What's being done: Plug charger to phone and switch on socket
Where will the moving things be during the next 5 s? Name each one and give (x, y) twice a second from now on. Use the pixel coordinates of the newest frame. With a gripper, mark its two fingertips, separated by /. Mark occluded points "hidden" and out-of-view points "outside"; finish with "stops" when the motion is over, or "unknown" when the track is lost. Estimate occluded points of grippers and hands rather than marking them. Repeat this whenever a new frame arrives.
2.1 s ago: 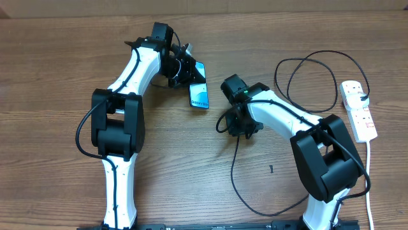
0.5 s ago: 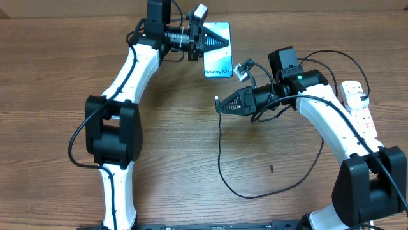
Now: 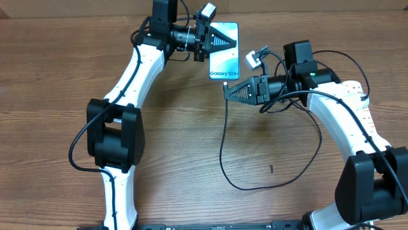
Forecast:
Galaxy S24+ smartphone: (224, 51) (226, 52) (226, 52) (226, 52) (226, 51) (226, 50) (225, 48) (225, 48) (224, 51) (223, 53) (233, 63)
robot's left gripper: (234, 45)/(234, 45) (236, 46)/(236, 46) (236, 46)/(236, 46) (236, 46)/(236, 46) (236, 46)/(236, 46) (236, 45)/(236, 45) (235, 43)/(235, 43) (235, 42)/(235, 42) (235, 43)/(235, 43) (234, 49)/(234, 49) (245, 57)/(245, 57)
robot's right gripper: (226, 96)/(226, 96) (226, 96)/(226, 96) (226, 95)/(226, 95) (225, 94)/(225, 94) (229, 92)/(229, 92) (229, 92)/(229, 92) (228, 87)/(228, 87) (228, 85)/(228, 85) (226, 86)/(226, 86) (226, 87)/(226, 88) (230, 76)/(234, 87)

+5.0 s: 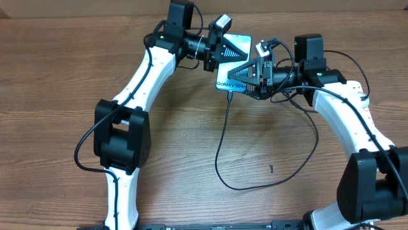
robot's right gripper: (230, 76)/(234, 87) (247, 69)/(249, 83) (254, 77)/(263, 95) (270, 104)/(283, 112) (277, 112)/(284, 116) (268, 125)/(290, 136) (266, 108)/(285, 119) (262, 97)/(277, 110) (262, 99)/(271, 107) (262, 94)/(270, 98) (251, 94)/(255, 95)

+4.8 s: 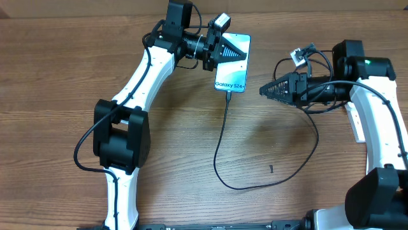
Galaxy S24+ smartphone: (233, 63) (232, 63) (232, 62) (227, 59) (221, 55) (220, 51) (222, 46) (221, 45) (221, 45) (231, 53) (239, 66)
black charger cable connector: (229, 96) (228, 96) (228, 95) (225, 92) (220, 87) (220, 84) (222, 79) (221, 79) (221, 79) (228, 86) (234, 99)
robot's left gripper: (244, 57)/(244, 57) (244, 57)/(244, 57) (244, 57)/(244, 57) (237, 53)/(237, 53) (231, 50)/(231, 49) (231, 46)/(231, 46) (232, 40)/(232, 40) (232, 40)/(232, 40) (232, 41)/(232, 41) (242, 48)/(242, 47) (249, 61)/(249, 61)
robot's right gripper: (261, 91)/(266, 94) (233, 95)/(237, 94) (224, 94)/(230, 97) (222, 90)/(229, 95) (218, 86)/(221, 88) (216, 83)/(221, 87) (217, 84)/(218, 85) (217, 84)/(217, 84) (216, 83)/(216, 83) (216, 76)/(230, 87) (235, 72)/(243, 78)

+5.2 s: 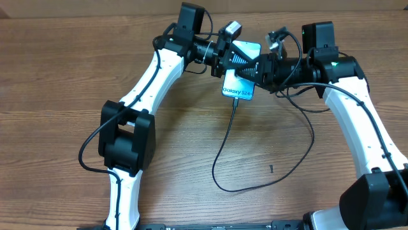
Galaxy S24+ smartphone: (242, 70) (242, 70) (252, 79) (251, 88) (247, 97) (244, 104) stops
black charger cable connector: (236, 103) (235, 105) (245, 113) (245, 119) (243, 126) (242, 131) stops
robot's left gripper: (255, 66)/(255, 66) (254, 71)/(257, 59) (243, 74)/(255, 58) (208, 86)/(225, 76) (187, 94)/(213, 85) stops
robot's right gripper: (238, 74)/(242, 77) (240, 77)/(240, 77) (251, 86)/(251, 86) (256, 92)/(256, 92) (251, 107)/(251, 107) (243, 109)/(248, 111) (238, 108)/(250, 111) (233, 104)/(252, 109) (242, 101)/(266, 106) (281, 88)/(312, 98) (352, 90)/(377, 115)

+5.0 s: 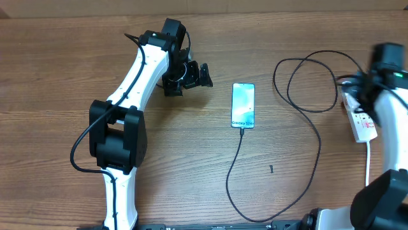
robot's right gripper: (358, 91)/(382, 117) outside outside outside (391, 116)/(405, 144) (378, 106)/(397, 131) (371, 110)/(390, 134) (370, 109)/(388, 133) (369, 110)/(387, 135) (367, 109)/(386, 133) (364, 111)/(383, 134)

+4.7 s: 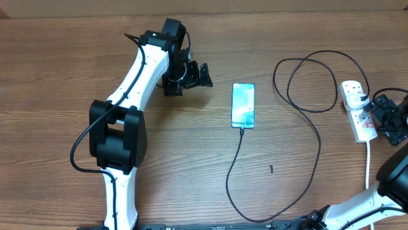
robot's right gripper: (366, 109)/(385, 133) (363, 111)/(381, 135) (371, 110)/(388, 134) (374, 105)/(393, 129) (370, 107)/(388, 131) (370, 107)/(388, 131) (367, 109)/(385, 133) (366, 110)/(384, 134) (364, 115)/(380, 136) (372, 100)/(388, 121) (323, 94)/(336, 102)

